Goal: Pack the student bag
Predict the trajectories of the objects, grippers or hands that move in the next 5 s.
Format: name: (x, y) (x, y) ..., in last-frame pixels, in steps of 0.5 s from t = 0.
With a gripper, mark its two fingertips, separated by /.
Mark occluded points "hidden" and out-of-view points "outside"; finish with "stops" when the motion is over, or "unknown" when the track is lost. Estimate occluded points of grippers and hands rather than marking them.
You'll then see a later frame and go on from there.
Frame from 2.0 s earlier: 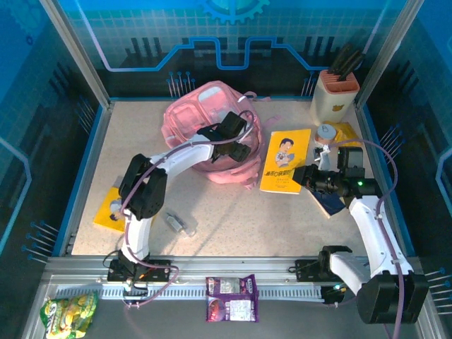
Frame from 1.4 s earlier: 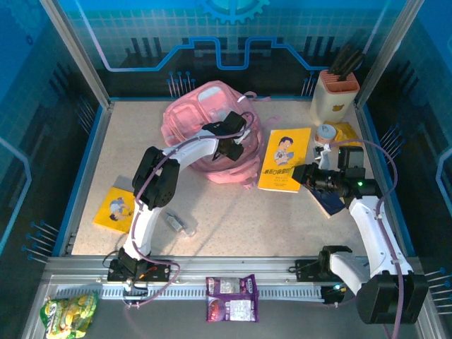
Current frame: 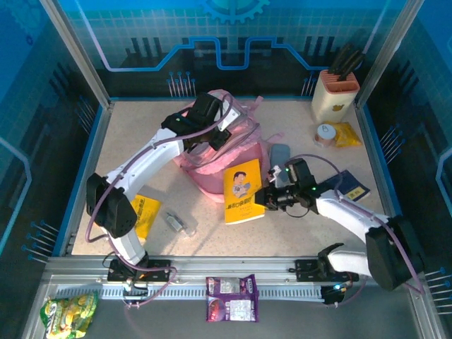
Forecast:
yellow book with cartoon cover: (244, 191) (229, 165) (220, 154) (224, 155) (227, 157) (226, 147) (224, 143) (222, 148) (220, 152) hidden hidden
robot's left gripper: (224, 134)/(225, 134) (227, 132)/(228, 133) (227, 133)/(227, 134) (226, 133)/(227, 133) (226, 133)/(227, 133) (224, 131)/(224, 132) (221, 130)/(222, 131) (218, 132)/(219, 133) (215, 143)/(216, 143) (222, 148)/(232, 156) (250, 179)/(261, 183)
robot's right gripper: (252, 202)/(254, 203) (236, 172)/(237, 173) (232, 163)/(239, 166) (239, 175)/(245, 176) (236, 191)/(237, 191) (242, 169)/(242, 169) (243, 160)/(244, 160) (239, 172)/(240, 172) (249, 170)/(258, 169) (305, 161)/(326, 171) (340, 175)/(359, 193)

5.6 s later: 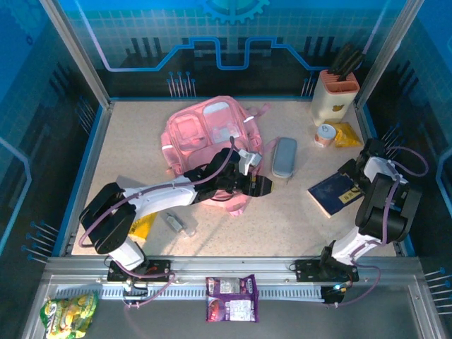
navy blue book: (338, 193) (328, 192) (316, 195) (314, 195) (313, 195) (301, 203) (290, 210) stops
robot's left gripper: (262, 184)/(273, 187) (261, 183)/(273, 185) (259, 186)/(270, 186) (267, 191)/(278, 190) (272, 187)/(283, 186) (271, 189)/(282, 188) (265, 197)/(277, 196) (272, 203)/(282, 203) (273, 208)/(279, 208) stops
robot's right gripper: (346, 175)/(364, 193) (329, 175)/(350, 188) (301, 183)/(323, 192) (316, 170)/(340, 178) (317, 164)/(335, 175) (301, 172)/(317, 182) (301, 180)/(317, 190) (302, 207)/(317, 217) (291, 214)/(304, 222) (289, 217)/(301, 224) (288, 211)/(299, 217)

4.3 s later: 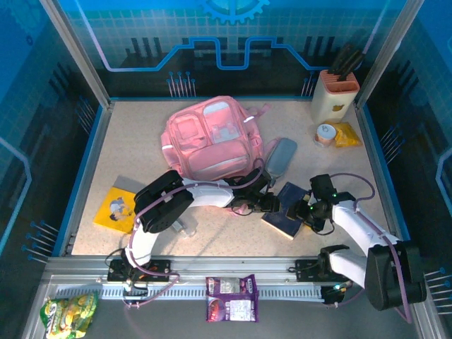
navy blue book: (290, 210) (289, 209) (288, 208) (288, 208) (285, 202) (273, 181) (259, 169) (258, 167) (254, 164) (251, 162) (251, 160)
robot's left gripper: (273, 209)/(278, 209) (273, 209)/(277, 209) (273, 209)/(277, 209) (273, 209)/(278, 209) (270, 203)/(278, 203) (243, 177)/(255, 173) (250, 170)/(252, 167) (251, 165)/(252, 164) (244, 157)/(245, 156) (240, 159)/(241, 159) (236, 165)/(240, 162)
robot's right gripper: (290, 216)/(303, 224) (288, 212)/(301, 219) (290, 210)/(297, 214) (292, 211)/(296, 214) (294, 206)/(296, 208) (283, 184)/(285, 186) (271, 174)/(272, 176) (269, 175)/(280, 184) (263, 163)/(266, 169) (259, 164)/(261, 168) (261, 171)/(261, 171)

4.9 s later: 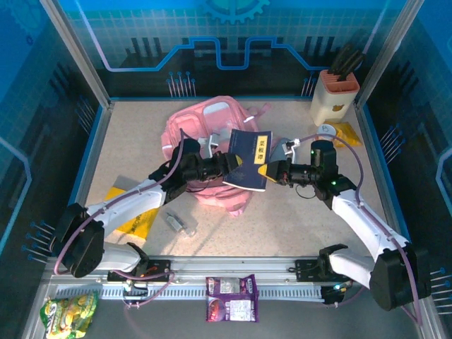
pink backpack: (213, 152) (213, 152) (213, 152) (213, 152) (215, 151) (220, 151) (220, 151) (220, 150) (219, 146) stops
yellow book with cartoon cover: hidden hidden hidden hidden hidden (226, 157) (226, 157) (226, 156) (224, 151) (221, 146) (222, 151)
navy blue book: (248, 160) (266, 163) (277, 165) (278, 166) (273, 169) (250, 170) (227, 156) (227, 154) (225, 149) (223, 143) (223, 147)
robot's left gripper: (239, 162)/(241, 161) (217, 159)/(234, 163) (220, 165)/(233, 176) (226, 171)/(229, 174) (226, 152)/(226, 152) (224, 136)/(224, 137) stops
robot's right gripper: (260, 171)/(260, 171) (276, 172)/(277, 172) (287, 175)/(288, 175) (288, 175)/(288, 175) (287, 178)/(288, 179) (260, 181)/(260, 181) (235, 162)/(238, 164) (240, 166)/(251, 168) (238, 183)/(241, 183) (238, 164)/(243, 164) (243, 169)/(252, 168)

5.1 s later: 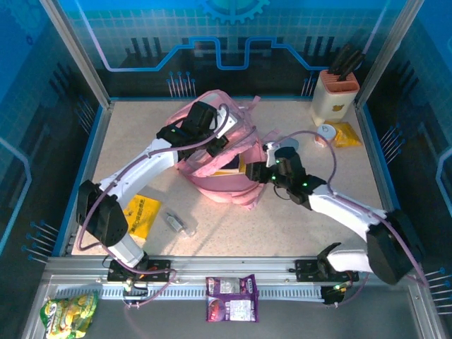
pink backpack: (218, 146) (216, 148) (216, 148) (215, 148) (215, 148) (215, 148) (215, 148) (215, 148) (217, 145) (225, 137) (225, 136)
yellow book with cartoon cover: (128, 213) (128, 213) (128, 213) (128, 213) (128, 213) (129, 213) (143, 198) (160, 184) stops
blue-gray pencil case: (282, 155) (282, 155) (282, 155) (282, 155) (282, 155) (282, 155) (282, 155) (282, 155) (284, 154) (292, 148) (292, 148)
robot's left gripper: (223, 138)/(223, 139) (204, 149)/(221, 156) (138, 179)/(157, 166) (108, 218)/(116, 192) (111, 234)/(114, 209) (114, 231)/(120, 206) (127, 209)/(138, 192) (143, 194)/(155, 178) (142, 200)/(153, 184) (143, 202)/(155, 186) (147, 199)/(157, 185)
robot's right gripper: (247, 167)/(257, 165) (250, 181)/(262, 178) (227, 203)/(239, 199) (210, 199)/(221, 194) (207, 194)/(219, 189) (211, 191)/(224, 184) (202, 187)/(212, 183) (179, 192)/(188, 188) (179, 188)/(191, 184) (186, 177)/(199, 172) (176, 185)/(190, 180)

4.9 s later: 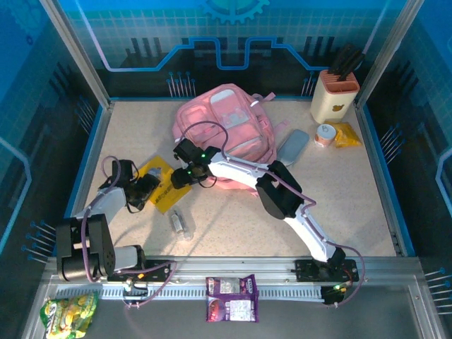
yellow book with cartoon cover: (160, 184) (161, 184) (161, 184) (161, 183) (161, 183) (162, 182) (170, 172) (186, 155) (190, 152) (191, 151) (191, 147)
robot's left gripper: (147, 199)/(157, 185) (149, 198)/(158, 185) (149, 198)/(158, 186) (149, 198)/(157, 186) (149, 198)/(157, 187) (149, 198)/(156, 187) (147, 192)/(157, 177) (146, 170)/(155, 151) (168, 164)/(172, 148) (178, 162)/(180, 146) (180, 160)/(180, 148)
robot's right gripper: (177, 185)/(191, 180) (174, 187)/(187, 183) (172, 188)/(185, 185) (168, 180)/(179, 177) (171, 182)/(180, 180) (175, 181)/(177, 181) (172, 170)/(173, 170) (190, 146)/(190, 146) (198, 142)/(198, 142) (197, 141)/(197, 141) (201, 143)/(201, 143)

